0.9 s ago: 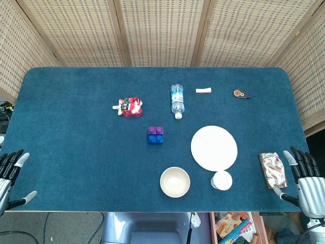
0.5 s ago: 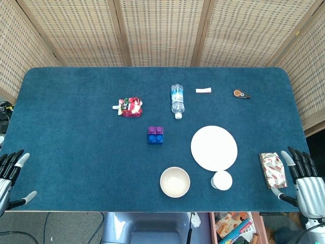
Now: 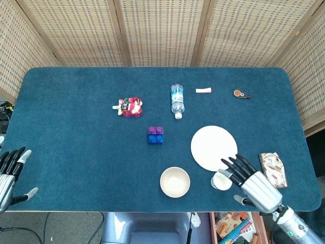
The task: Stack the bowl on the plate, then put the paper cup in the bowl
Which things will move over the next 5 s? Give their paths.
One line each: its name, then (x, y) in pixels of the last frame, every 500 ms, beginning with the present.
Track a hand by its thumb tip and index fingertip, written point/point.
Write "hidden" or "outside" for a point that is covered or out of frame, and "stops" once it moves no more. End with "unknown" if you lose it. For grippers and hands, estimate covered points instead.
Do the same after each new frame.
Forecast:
cream bowl: (175, 182) (175, 182) (174, 182) (166, 184) (171, 158) (203, 135) (211, 138) (211, 140) (218, 144) stops
right robot hand: (235, 197)/(219, 170) (207, 200)/(185, 186) (183, 194)/(171, 186) (176, 193)/(167, 187) (184, 169)/(177, 160) (212, 146)/(207, 136) (217, 147)/(212, 137) (217, 148)/(213, 138) (224, 155)/(217, 142) (231, 168)/(216, 149) (240, 185)/(222, 165)

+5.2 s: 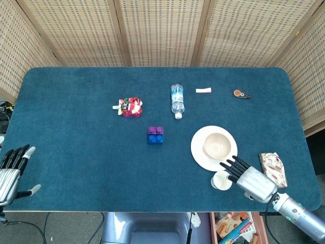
white paper cup: (222, 180) (222, 180) (223, 182) (220, 178) (219, 158) (220, 139) (221, 143) (221, 145) stops
right robot hand: (245, 194)/(227, 177) (241, 194)/(226, 179) (231, 190)/(223, 181) (228, 186)/(221, 176) (227, 167)/(221, 157) (225, 148)/(220, 135) (226, 152)/(220, 140) (227, 155)/(219, 141) (230, 156)/(218, 138) (245, 165)/(233, 133) (256, 178)/(256, 144)

